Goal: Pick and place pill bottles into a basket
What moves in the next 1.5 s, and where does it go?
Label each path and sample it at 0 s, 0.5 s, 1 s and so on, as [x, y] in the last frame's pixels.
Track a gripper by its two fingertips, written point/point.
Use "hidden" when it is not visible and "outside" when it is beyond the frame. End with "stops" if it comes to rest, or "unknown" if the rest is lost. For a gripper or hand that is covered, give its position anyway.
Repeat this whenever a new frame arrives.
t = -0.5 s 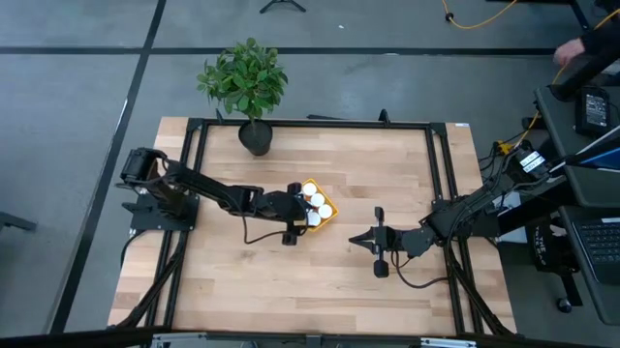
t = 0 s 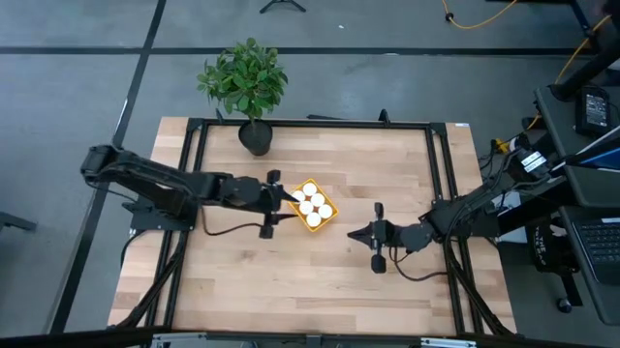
robot's left gripper: [301, 203]/[299, 216] [274, 207]/[274, 207] [254, 203]/[254, 203] [250, 197]/[250, 197]
robot's right gripper: [348, 237]/[348, 237] [355, 226]/[355, 226] [356, 221]/[356, 221] [366, 208]/[366, 208]

